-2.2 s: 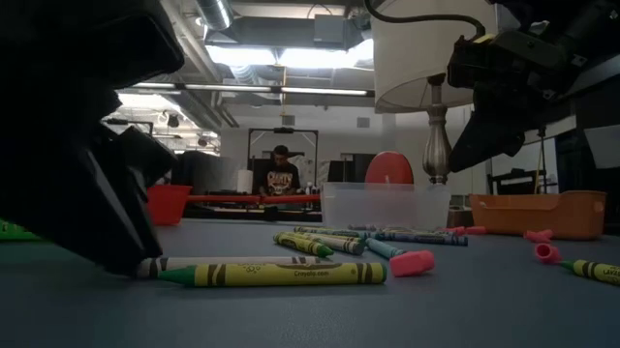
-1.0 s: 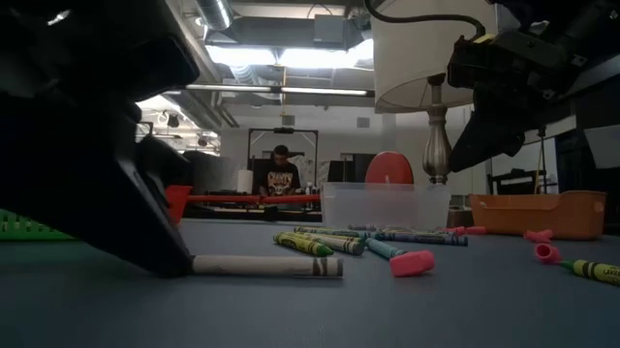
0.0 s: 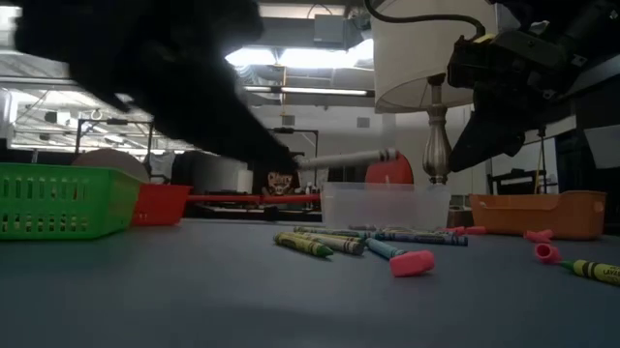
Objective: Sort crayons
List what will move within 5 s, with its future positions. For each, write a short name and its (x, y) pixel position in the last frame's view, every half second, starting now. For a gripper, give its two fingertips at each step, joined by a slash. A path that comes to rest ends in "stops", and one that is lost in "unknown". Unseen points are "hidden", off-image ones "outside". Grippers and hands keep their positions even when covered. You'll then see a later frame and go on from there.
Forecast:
white crayon: (339, 160) (356, 143) (361, 132) hidden hidden hidden hidden hidden hidden hidden hidden
robot's left gripper: (291, 169)/(291, 169) (337, 151)/(337, 151) (342, 134)/(342, 134) (340, 135)/(345, 133) (367, 101)/(367, 92) (289, 9)/outside outside outside outside outside outside

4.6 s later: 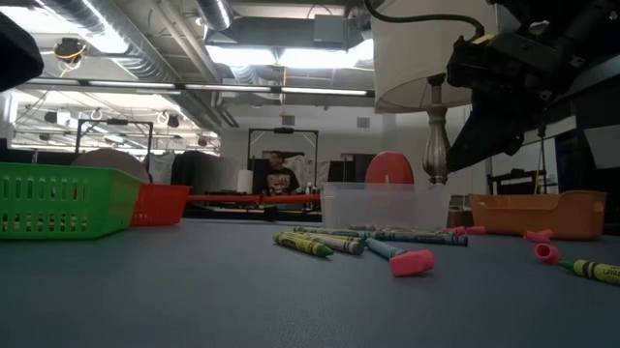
green crayon with yellow wrapper: hidden hidden hidden hidden hidden hidden (119, 92) (97, 138) hidden hidden hidden
robot's left gripper: outside outside outside outside (34, 257)/(33, 258) (113, 86)/(113, 86) (77, 90)/(76, 90) (58, 132)/(56, 134) (60, 136)/(53, 144) (91, 112)/(85, 118) (144, 54)/(144, 53)
robot's right gripper: (447, 163)/(448, 169) (448, 163)/(449, 169) (447, 163)/(449, 169) (448, 163)/(449, 169) (447, 163)/(448, 169) (447, 163)/(448, 169) (447, 163)/(448, 169) (447, 163)/(448, 169) (447, 163)/(448, 169) (447, 162)/(448, 169) (435, 132)/(436, 142)

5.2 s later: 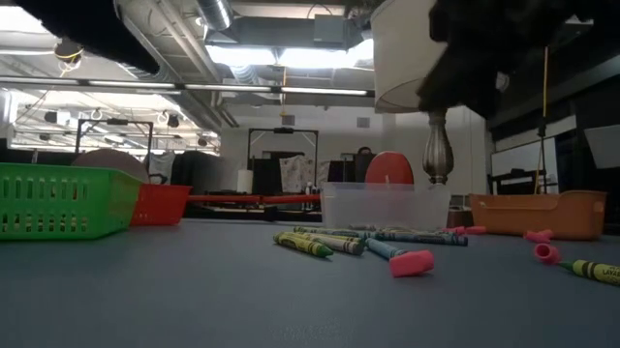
green crayon with yellow wrapper: (608, 274) (608, 274) (608, 274) (608, 274) (608, 274) (608, 274) (610, 274) (607, 274) (495, 231) (316, 158) (192, 97)
robot's left gripper: (158, 72)/(157, 70) (224, 53)/(219, 48) (240, 65)/(236, 60) (228, 59)/(222, 53) (215, 49)/(207, 43) (213, 47)/(204, 41) (213, 47)/(204, 41) (213, 47)/(204, 40) (214, 46)/(206, 39) (210, 31)/(201, 24) outside
robot's right gripper: (417, 96)/(419, 109) (420, 32)/(423, 52) (458, 30)/(464, 55) (614, 120)/outside outside (612, 241)/outside outside outside (453, 217)/(456, 218) (301, 153)/(303, 154) (177, 71)/(179, 74)

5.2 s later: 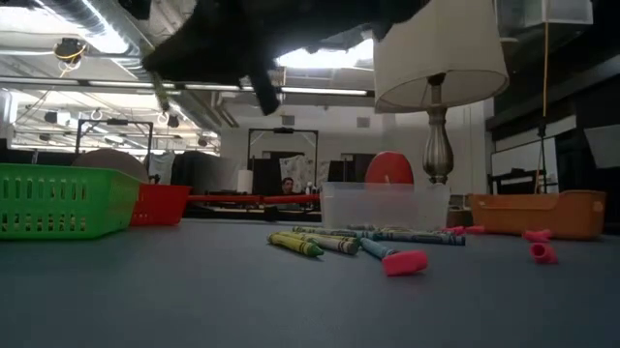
green crayon with yellow wrapper: (154, 75) (134, 83) (121, 85) (119, 82) (118, 79) hidden hidden hidden hidden hidden hidden
robot's left gripper: outside outside outside outside outside outside outside outside (240, 25)/(238, 17) (313, 69)/(311, 62) (337, 156)/(334, 150)
robot's right gripper: (152, 64)/(154, 67) (123, 90)/(126, 92) (127, 74)/(129, 77) (134, 78)/(136, 81) (101, 53)/(103, 55) (84, 104)/(90, 109) (92, 119)/(111, 132) (240, 116)/(250, 118) (361, 99)/(366, 102) (422, 114)/(425, 119) (427, 120)/(430, 125)

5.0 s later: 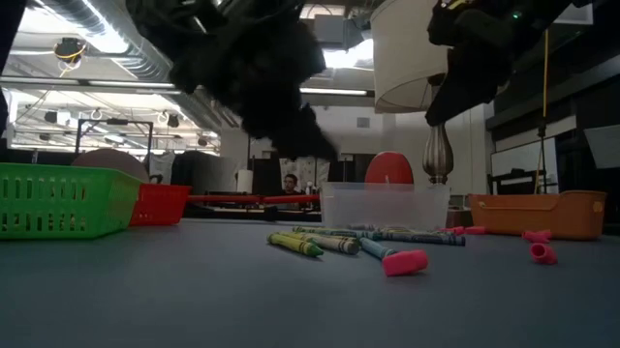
green crayon with yellow wrapper: (294, 245) (295, 244) (296, 244) (297, 244) (296, 244) (265, 230) (192, 197) (118, 164) hidden hidden hidden
robot's left gripper: (337, 156)/(334, 150) (304, 203)/(295, 203) (284, 253)/(274, 255) (266, 262)/(260, 263) (262, 264)/(261, 264) (261, 243)/(260, 242) (194, 144)/(193, 143) (92, 130)/(91, 129) (83, 141)/(78, 140) (95, 142)/(81, 139) (105, 140)/(92, 137)
robot's right gripper: (427, 120)/(430, 125) (428, 121)/(430, 126) (429, 121)/(431, 126) (429, 121)/(431, 126) (429, 121)/(431, 126) (429, 121)/(431, 126) (429, 122)/(431, 127) (427, 121)/(430, 127) (409, 141)/(411, 148) (419, 187)/(419, 192) (433, 229)/(435, 228)

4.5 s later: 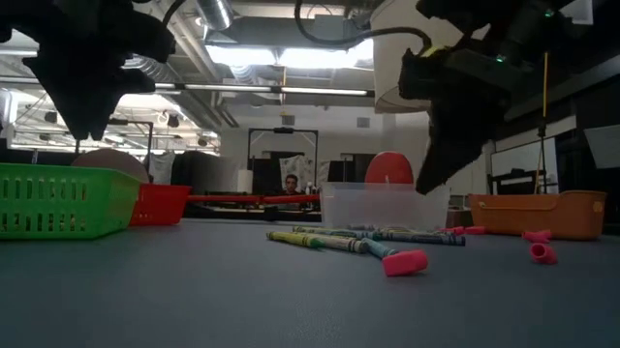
dark blue crayon: (417, 238) (417, 238) (415, 238) (412, 238) (409, 238) (387, 192) (324, 76) (300, 17) hidden hidden (285, 6)
robot's left gripper: (95, 142)/(81, 139) (105, 140)/(92, 137) (121, 137)/(108, 132) (196, 98)/(187, 88) (215, 81)/(208, 70) (219, 78)/(212, 66) (236, 60)/(229, 47) (272, 13)/outside outside outside outside
robot's right gripper: (419, 187)/(419, 192) (433, 229)/(435, 228) (445, 252)/(447, 250) (447, 253)/(447, 252) (441, 250)/(441, 250) (419, 207)/(419, 208) (336, 92)/(337, 94) (313, 26)/(313, 28) (310, 13)/(311, 15) (311, 14)/(311, 16) (311, 11)/(312, 27)

